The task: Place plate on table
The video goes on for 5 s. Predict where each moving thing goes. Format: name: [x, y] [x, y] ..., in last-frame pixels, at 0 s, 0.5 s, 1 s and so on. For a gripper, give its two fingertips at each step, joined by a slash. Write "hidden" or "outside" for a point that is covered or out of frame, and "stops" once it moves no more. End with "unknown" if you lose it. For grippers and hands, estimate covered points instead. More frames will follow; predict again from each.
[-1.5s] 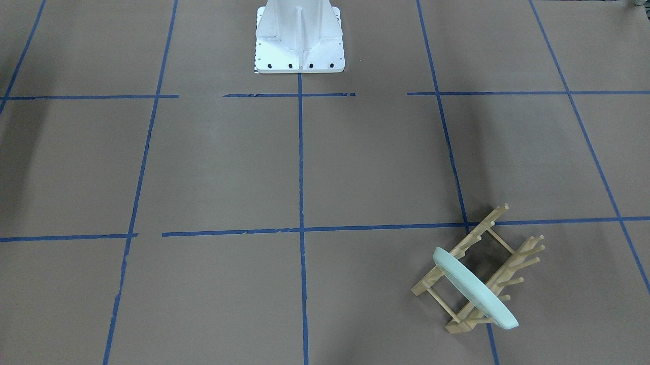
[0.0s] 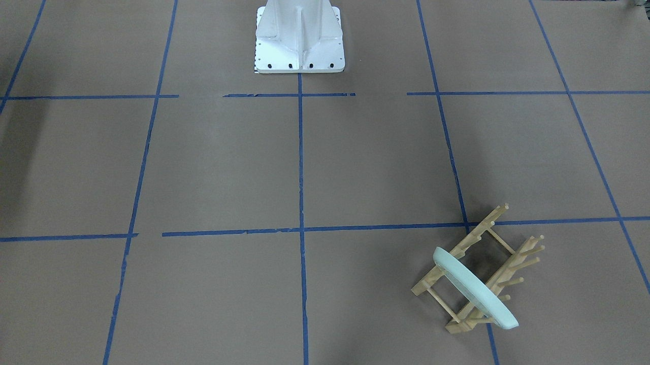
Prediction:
light green plate: [475, 288] [475, 288] [475, 288] [475, 288] [479, 288] [504, 287] [529, 287] [522, 252] [493, 202] [461, 162] [412, 166]
robot's left gripper: outside [577, 248]/[554, 248] [515, 265]/[504, 276] [481, 272]/[469, 281] [471, 279]/[466, 283] [476, 281]/[475, 281] [521, 281]/[521, 281] [547, 240]/[547, 240] [507, 161]/[506, 161] [405, 143]/[403, 142] [355, 151]/[354, 151]

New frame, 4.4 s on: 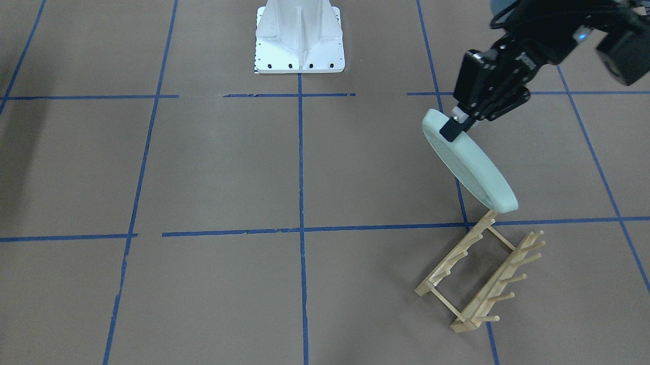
light green plate: [469, 161] [421, 165] [388, 167] [384, 174] [379, 184] stops
robot's left gripper: [419, 141]/[418, 141] [360, 150]/[358, 150] [351, 149]/[350, 149] [352, 153]/[351, 153] [356, 155]/[347, 153] [363, 151]/[331, 143] [404, 157]/[360, 145] [572, 175]/[523, 161] outside outside outside

